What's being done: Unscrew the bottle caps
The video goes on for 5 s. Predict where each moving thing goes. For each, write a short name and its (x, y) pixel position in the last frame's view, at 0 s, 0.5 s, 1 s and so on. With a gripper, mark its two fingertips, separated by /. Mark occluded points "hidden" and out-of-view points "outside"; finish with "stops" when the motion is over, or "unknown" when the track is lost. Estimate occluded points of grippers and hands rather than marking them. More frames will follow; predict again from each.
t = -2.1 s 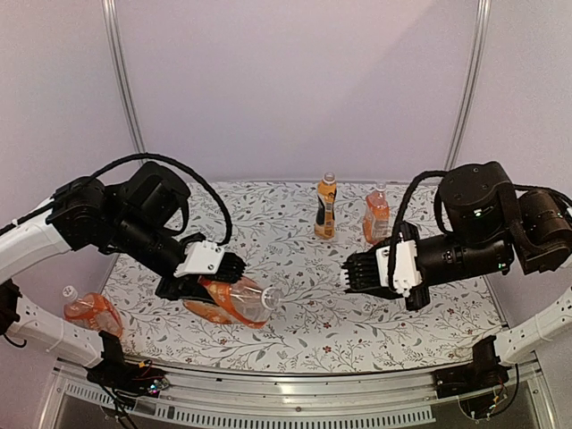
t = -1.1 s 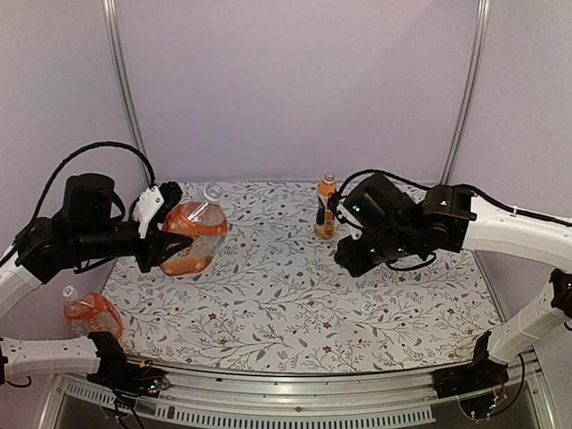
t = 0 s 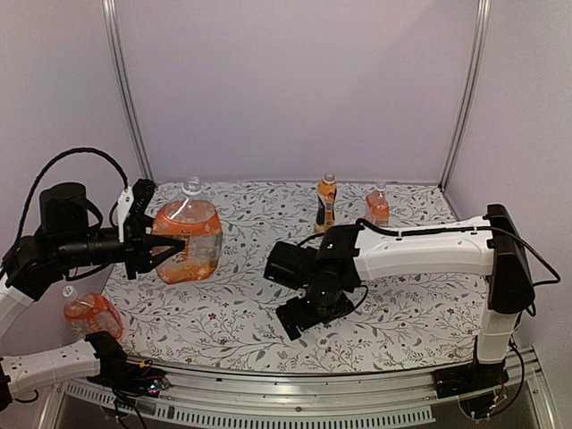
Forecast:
clear bottle with orange label: (188, 237) (183, 247) (262, 234) (340, 221) (418, 209) (433, 203) (416, 206) (409, 213) stops
robot's left gripper: (180, 233)/(185, 244) (181, 241)/(179, 256) (184, 242)/(181, 258) (190, 226)/(187, 268) (189, 232)/(208, 260) (197, 247)/(219, 270) (196, 246)/(220, 268) (196, 240)/(220, 261) (196, 239)/(220, 259) (197, 239)/(221, 260) (200, 228)/(222, 250)
robot's right gripper: (291, 333)/(328, 315) (230, 215)/(250, 172) (166, 222)/(178, 200) (197, 216)/(202, 209) (424, 168)/(433, 169) (430, 177)/(438, 178) (417, 185)/(424, 186) (412, 187)/(419, 189) (413, 189)/(420, 191) (403, 193)/(429, 199) (411, 168)/(443, 177)

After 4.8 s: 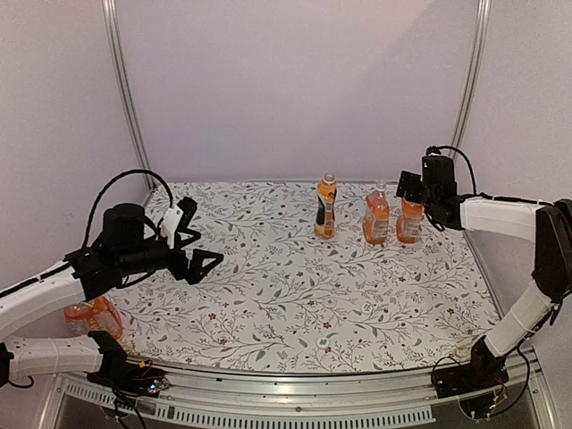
white bottle cap: hidden (69, 292) (69, 292) (69, 292) (69, 292) (69, 292) (69, 292) (69, 292) (69, 292) (69, 300) (69, 316)
robot's left gripper: (199, 236)/(222, 257) (177, 166)/(194, 199) (99, 199)/(124, 221) (66, 249)/(97, 270) (60, 269)/(90, 285) (68, 274)/(89, 286) (64, 275)/(86, 288) (65, 267)/(88, 281) (49, 256)/(74, 270) (46, 270)/(70, 282) (54, 266)/(79, 278)
robot's right gripper: (404, 179)/(434, 187) (394, 158)/(425, 165) (356, 194)/(387, 189) (342, 217)/(376, 206) (344, 228)/(378, 215) (348, 225)/(384, 212) (348, 227)/(384, 212) (345, 226)/(381, 210) (342, 229)/(378, 212) (343, 234)/(378, 214) (343, 238)/(378, 218)

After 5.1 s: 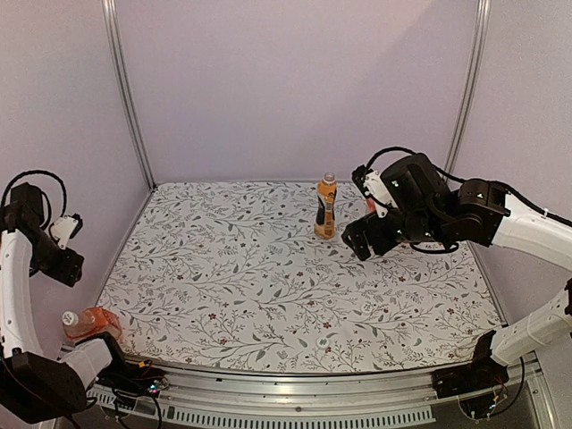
crumpled bottle with orange label: (93, 326) (97, 327) (97, 327) (96, 328) (100, 323) (109, 314) (129, 305) (140, 313) (144, 312) (176, 300) (253, 286)
white bottle cap: (69, 318) (72, 325) (72, 325) (70, 327) (77, 328) (94, 327) (109, 325) (147, 348) (153, 348) (180, 335) (259, 321)
robot's left gripper: (55, 266)/(80, 278) (66, 251)/(87, 261) (77, 269)/(93, 282) (41, 285)/(59, 308) (37, 316)/(52, 339) (78, 310)/(91, 327) (113, 266)/(125, 283) (121, 250)/(135, 269) (76, 324)/(86, 342) (144, 291)/(149, 310) (218, 282)/(223, 300)
robot's right gripper: (343, 238)/(378, 218) (325, 241)/(356, 218) (319, 248)/(350, 225) (319, 249)/(349, 226) (320, 256)/(350, 232) (320, 255)/(349, 230) (319, 253)/(349, 229) (281, 290)/(303, 253) (281, 299)/(301, 261) (285, 302)/(307, 266) (296, 284)/(328, 259)

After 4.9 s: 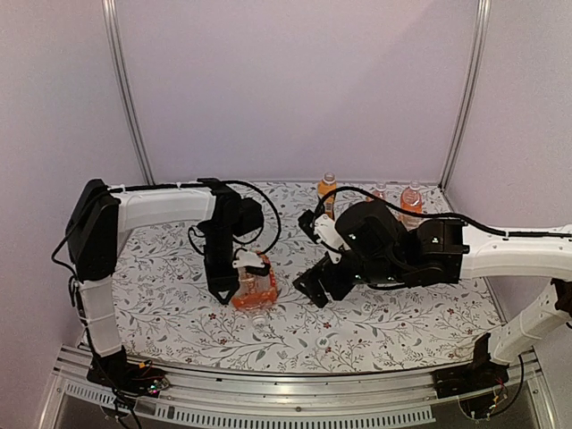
crumpled bottle with orange label: (254, 286) (249, 284) (253, 286) (253, 284) (249, 283) (242, 242) (237, 215) (236, 215) (235, 214) (237, 211) (239, 224)
white bottle cap: (259, 321) hidden hidden hidden hidden hidden (271, 256) (271, 257) (276, 250) (289, 209) (289, 200)
robot's left gripper: (218, 286)/(222, 304) (187, 248)/(200, 267) (183, 245)/(197, 266) (183, 245)/(198, 265) (183, 243)/(198, 264) (162, 173)/(167, 222) (214, 196)/(201, 245) (223, 198)/(214, 227) (225, 207)/(219, 225) (224, 191)/(225, 210) (225, 211)/(227, 229)
robot's right gripper: (295, 284)/(326, 257) (263, 320)/(292, 306) (248, 324)/(272, 311) (259, 316)/(276, 307) (265, 315)/(274, 311) (256, 265)/(265, 263) (259, 264)/(268, 262) (255, 263)/(264, 260) (259, 262)/(268, 258) (285, 213)/(312, 199) (293, 187)/(311, 176)

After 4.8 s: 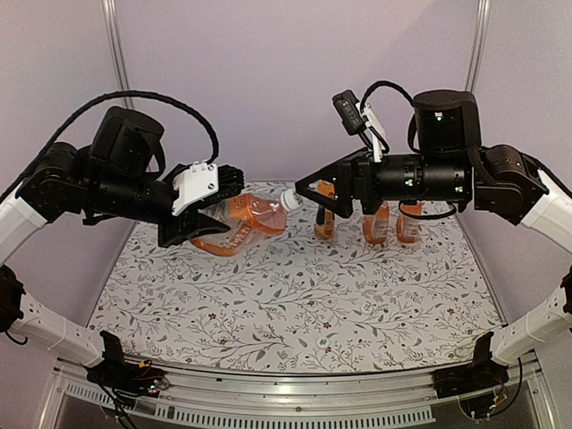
crumpled bottle with orange label: (240, 223) (239, 225) (237, 248) (248, 261) (259, 249) (256, 231) (256, 228) (254, 243) (259, 255) (258, 234) (252, 219)
white bottle cap: (290, 199) (288, 200) (291, 222) (306, 234) (316, 221) (308, 206) (308, 204) (309, 218) (317, 229) (313, 207) (304, 192)
robot's left gripper: (225, 209)/(227, 227) (225, 212)/(227, 229) (224, 217)/(225, 234) (239, 251)/(235, 266) (247, 233)/(245, 248) (244, 218)/(245, 234) (244, 215)/(245, 231) (243, 228)/(243, 244) (248, 247)/(246, 262) (247, 219)/(248, 234) (240, 208)/(242, 223)
robot's right gripper: (297, 189)/(319, 176) (286, 199)/(299, 192) (285, 207)/(292, 203) (312, 249)/(309, 233) (311, 261)/(316, 207) (308, 209)/(332, 202) (302, 202)/(314, 202) (305, 222)/(310, 218) (318, 244)/(316, 230) (338, 221)/(352, 187) (297, 194)/(317, 198)

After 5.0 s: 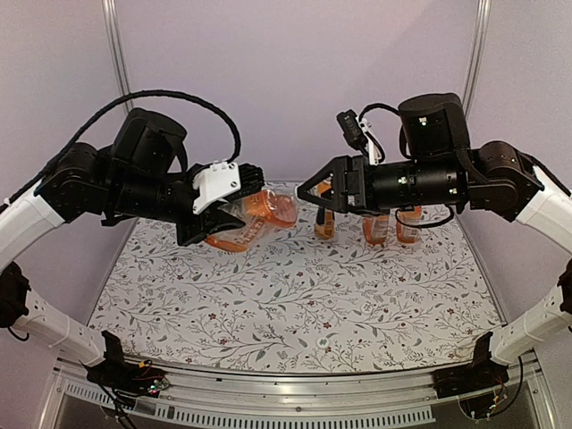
crumpled bottle with orange label: (252, 219) (251, 218) (250, 258) (253, 273) (259, 272) (262, 268) (256, 268) (250, 252) (249, 230) (250, 226) (250, 223)
white bottle cap: (304, 192) (301, 191) (307, 239) (312, 257) (318, 257) (320, 254) (313, 255) (307, 237) (304, 212) (303, 209) (302, 206)
robot's left gripper: (240, 208)/(242, 224) (239, 207)/(241, 222) (234, 237)/(233, 253) (244, 260)/(240, 275) (246, 257)/(241, 273) (249, 253)/(245, 269) (247, 251)/(243, 268) (236, 246)/(233, 262) (238, 216)/(238, 231) stops
robot's right gripper: (299, 193)/(321, 198) (300, 189)/(309, 192) (300, 240)/(305, 232) (318, 266)/(315, 250) (321, 268)/(318, 251) (327, 261)/(324, 244) (324, 262)/(319, 245) (321, 293)/(314, 226) (312, 190)/(342, 187) (303, 195)/(321, 199) (301, 206)/(305, 207)

